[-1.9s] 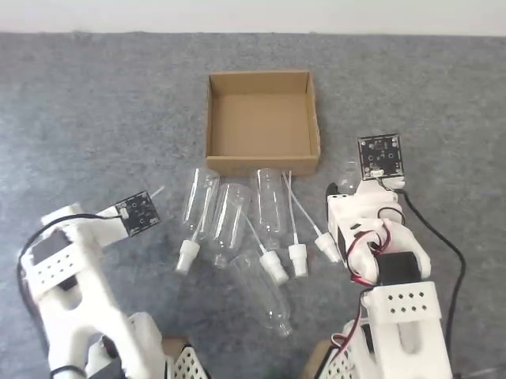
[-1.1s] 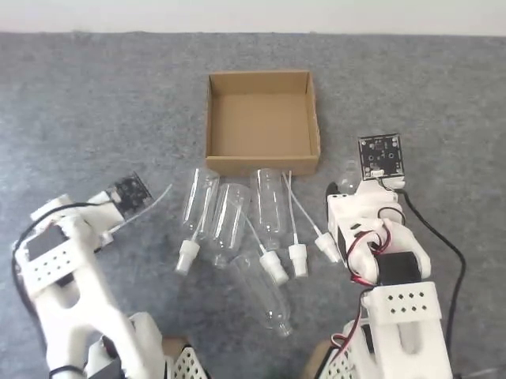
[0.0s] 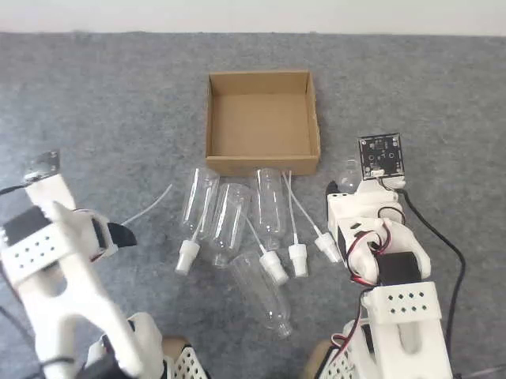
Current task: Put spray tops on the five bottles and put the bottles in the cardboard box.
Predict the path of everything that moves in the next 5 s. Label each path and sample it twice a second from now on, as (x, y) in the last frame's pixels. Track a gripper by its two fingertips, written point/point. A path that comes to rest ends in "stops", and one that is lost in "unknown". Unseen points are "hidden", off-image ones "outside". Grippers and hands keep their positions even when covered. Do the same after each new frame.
clear plastic bottle: (350, 197) (350, 197) (345, 200) (343, 201) (343, 201) (343, 201) (341, 201) (331, 201) (324, 201) (320, 193) (314, 194)
white spray top with tube: (118, 225) (118, 225) (119, 226) (114, 228) (108, 232) (98, 243) (81, 233) (53, 205) (56, 177) (80, 161) (106, 153)
left gripper: (91, 239)/(137, 243) (87, 237)/(131, 227) (86, 238)/(130, 229) (81, 236)/(115, 225) (76, 232)/(102, 219) (71, 230)/(91, 220) (56, 213)/(74, 205) (26, 177)/(44, 166) (24, 137)/(44, 125) (39, 103)/(56, 93) (64, 104)/(87, 95)
right gripper: (332, 181)/(368, 179) (332, 181)/(368, 179) (326, 185)/(363, 181) (324, 186)/(361, 182) (324, 186)/(361, 182) (324, 186)/(361, 182) (322, 186)/(358, 182) (311, 189)/(348, 182) (303, 191)/(340, 182) (295, 179)/(335, 169) (286, 184)/(326, 169)

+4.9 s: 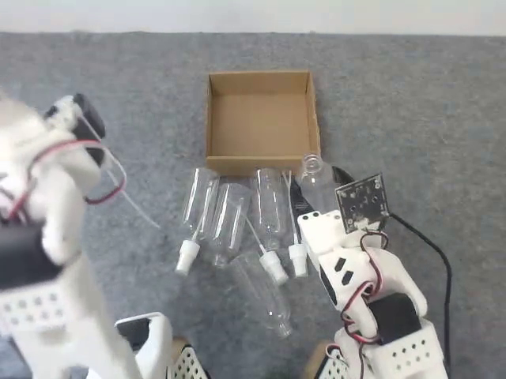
clear plastic bottle: (319, 190) (298, 205) (276, 219) (263, 228) (258, 231) (255, 232) stops
white spray top with tube: (99, 154) (125, 151) (152, 149) (164, 150) (169, 156) (177, 159) (182, 162) (186, 167) (198, 176) (214, 187) (225, 194)
left gripper: (57, 103)/(80, 94) (83, 106)/(107, 98) (109, 108)/(134, 103) (121, 112)/(147, 109) (128, 119)/(153, 117) (138, 122)/(164, 121) (144, 123)/(170, 123) (150, 127)/(175, 127) (167, 137)/(191, 138) (188, 148)/(211, 151) (202, 157)/(225, 160)
right gripper: (292, 178)/(333, 166) (271, 199)/(308, 179) (249, 219)/(282, 192) (237, 229)/(267, 199) (231, 233)/(261, 201) (228, 235)/(257, 202) (228, 235)/(257, 203) (228, 237)/(256, 204) (227, 236)/(256, 204) stops

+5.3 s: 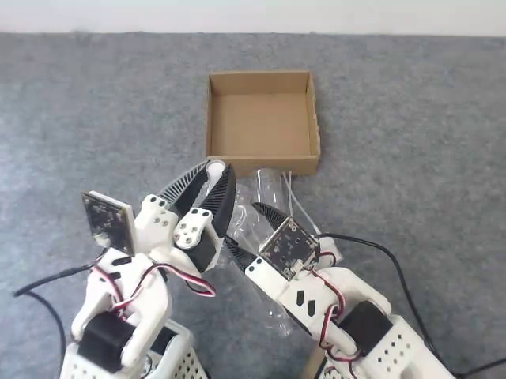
clear plastic bottle: (252, 231) (252, 231) (252, 231) (252, 231) (254, 229) (256, 227) (258, 226) (257, 223) (257, 214) (264, 178) (237, 128)
white spray top with tube: (229, 197) (233, 208) (234, 211) (235, 214) (236, 210) (236, 207) (247, 207) (252, 211) (255, 209) (264, 172) (230, 113)
left gripper: (208, 160)/(231, 164) (216, 165)/(247, 172) (195, 159)/(230, 164) (173, 153)/(214, 156) (170, 163)/(210, 165) (165, 172)/(204, 172) (189, 175)/(224, 180) (186, 176)/(220, 180) (145, 177)/(180, 171) (97, 188)/(131, 176) (92, 196)/(125, 183)
right gripper: (223, 234)/(251, 203) (224, 234)/(252, 202) (224, 233)/(252, 202) (224, 233)/(252, 202) (227, 230)/(256, 200) (230, 227)/(259, 198) (232, 225)/(262, 195) (232, 223)/(262, 194) (233, 217)/(266, 188) (240, 178)/(283, 153) (212, 127)/(252, 102)

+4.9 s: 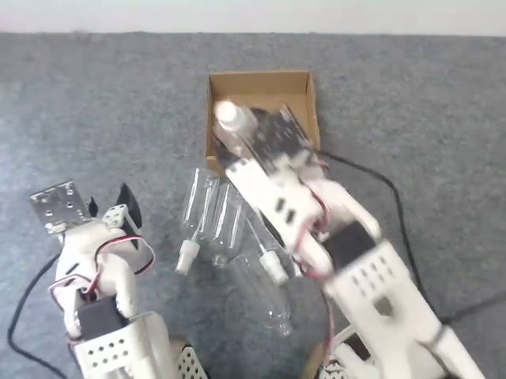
clear plastic bottle: (240, 138) (227, 95) (228, 86) (226, 88) (227, 87) (229, 85) (230, 89) stops
white spray top with tube: (234, 125) (218, 76) (223, 64) (220, 67) (223, 65) (225, 62) (226, 68) (226, 69) hidden hidden (226, 69)
right gripper: (214, 137)/(255, 110) (207, 92)/(243, 77) (208, 76)/(244, 67) (205, 77)/(242, 69) (208, 76)/(245, 69) (210, 76)/(248, 69) (213, 81)/(255, 75) (217, 95)/(259, 85) (217, 100)/(259, 88) (224, 123)/(265, 108) (233, 152)/(271, 135)

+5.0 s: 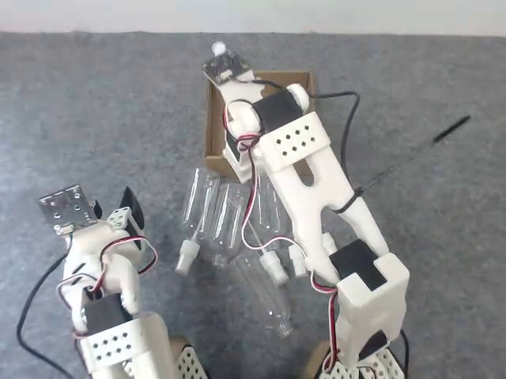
clear plastic bottle: (270, 207) (268, 208) (266, 216) (266, 216) (268, 216) (279, 208) (326, 207) (360, 210) (363, 211) (367, 220) (371, 225)
white spray top with tube: (296, 237) (296, 237) (296, 237) (296, 237) (310, 238) stops
right gripper: (233, 152)/(271, 135) (240, 193)/(277, 176) (246, 210)/(279, 193) (247, 211)/(279, 193) (250, 217)/(281, 198) (260, 206)/(293, 190) (305, 195)/(342, 184) (343, 188)/(380, 191) (349, 191)/(385, 205) (356, 199)/(392, 217) (364, 212)/(400, 212)

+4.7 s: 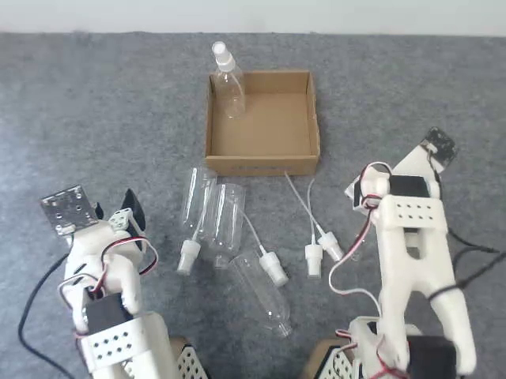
clear plastic bottle: (368, 225) (372, 225) (376, 223) (379, 225) hidden hidden hidden hidden hidden hidden hidden
right gripper: (358, 203)/(395, 221) (368, 219)/(404, 206) (378, 230)/(400, 198) (380, 242)/(391, 204) (381, 249)/(393, 212) (381, 250)/(396, 212) (375, 248)/(390, 210) (370, 248)/(384, 210) (367, 251)/(382, 213) (364, 253)/(379, 216) (361, 245)/(381, 212)

